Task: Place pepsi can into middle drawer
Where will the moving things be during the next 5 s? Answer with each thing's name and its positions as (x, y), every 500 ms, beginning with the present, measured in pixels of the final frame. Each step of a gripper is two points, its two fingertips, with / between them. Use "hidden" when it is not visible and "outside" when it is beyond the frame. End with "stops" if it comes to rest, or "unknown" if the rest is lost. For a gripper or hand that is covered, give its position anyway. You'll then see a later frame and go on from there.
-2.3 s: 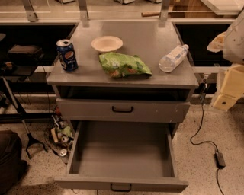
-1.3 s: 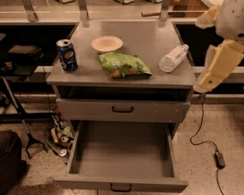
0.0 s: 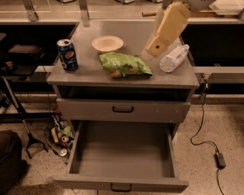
robot gripper with yellow fingers: (146, 56)/(147, 0) (115, 63)/(121, 10) (84, 69)/(95, 19) (66, 68)/(80, 22) (58, 67)/(71, 27) (56, 68)/(69, 30) (51, 69)/(65, 33) (45, 70)/(60, 38) (47, 68)/(62, 40) (52, 65)/(66, 39) (53, 62)/(67, 39)

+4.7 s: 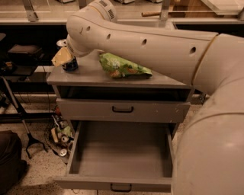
blue pepsi can: (67, 56) (67, 56) (67, 56) (67, 56) (67, 56) (61, 59) (64, 58) (68, 59) (71, 62) (72, 74) (72, 87)
robot gripper with yellow fingers: (54, 64)/(68, 39) (53, 62)/(67, 38) (49, 60)/(64, 38) (45, 59)/(61, 37) (40, 58)/(57, 37) (47, 56)/(59, 43) (50, 56)/(62, 43) (53, 57)/(66, 43) (56, 60)/(68, 45) (57, 73)/(70, 57) (59, 90)/(71, 72)

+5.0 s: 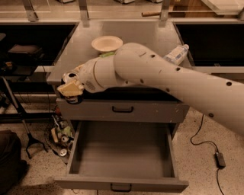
blue pepsi can: (72, 87) (74, 101) (72, 113) (70, 121) (70, 122) (74, 135) (76, 148) (75, 151) (79, 152) (86, 152) (91, 152)
robot gripper with yellow fingers: (59, 90)/(71, 72) (61, 106)/(72, 87) (60, 119)/(70, 100) (59, 127)/(68, 107) (59, 128)/(68, 109) (63, 141)/(72, 122) (66, 152)/(74, 135) (65, 155)/(74, 139) (70, 155)/(78, 141) (77, 153)/(85, 141) (82, 153)/(90, 141)

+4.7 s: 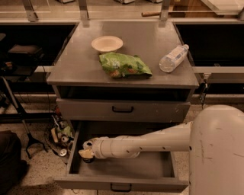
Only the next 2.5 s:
blue pepsi can: (88, 152) (92, 152) (94, 153) (94, 155) (91, 156) (88, 156)
robot gripper with yellow fingers: (79, 153)/(87, 141) (84, 153)/(92, 142) (85, 153)/(93, 142) (85, 155)/(95, 142) (83, 160)/(102, 139) (83, 163)/(107, 135)

